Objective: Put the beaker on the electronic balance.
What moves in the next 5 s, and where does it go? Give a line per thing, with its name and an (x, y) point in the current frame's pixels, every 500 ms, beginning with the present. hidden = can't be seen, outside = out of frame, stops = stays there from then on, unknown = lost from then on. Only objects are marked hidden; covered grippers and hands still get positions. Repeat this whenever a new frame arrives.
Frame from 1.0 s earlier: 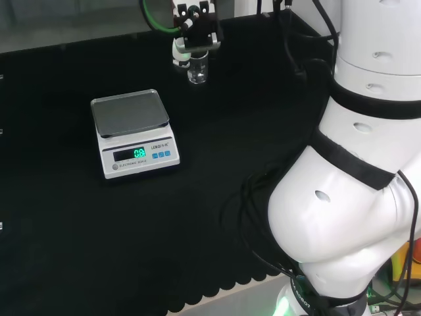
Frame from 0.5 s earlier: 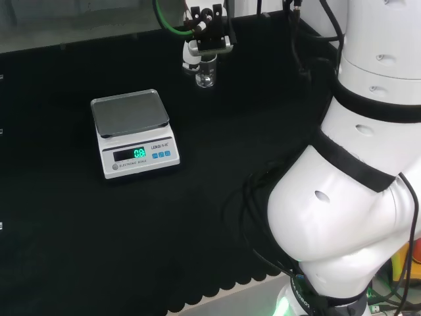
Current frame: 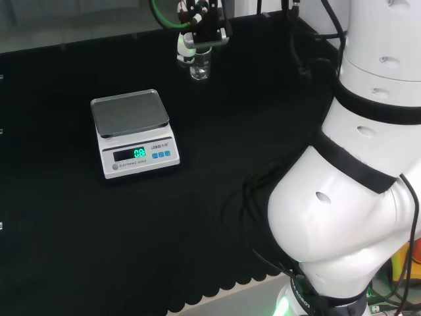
clear glass beaker: (201, 63) (185, 59) (166, 66) (148, 73) (131, 80) (124, 89) (128, 96) (132, 99) (134, 102) (127, 95) (130, 100)
robot's hand: (190, 56) (174, 52) (150, 51) (129, 62) (119, 74) (113, 84) (117, 92) (121, 95) (124, 104) (115, 90) (118, 98)

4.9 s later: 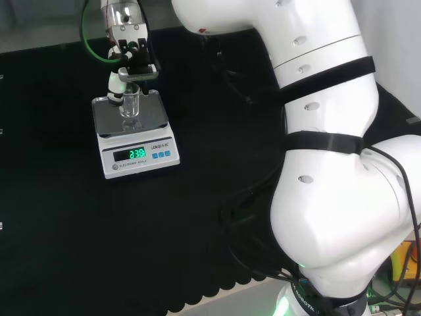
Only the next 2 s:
robot's hand: (118, 98) (119, 97) (118, 98) (113, 95) (107, 92)

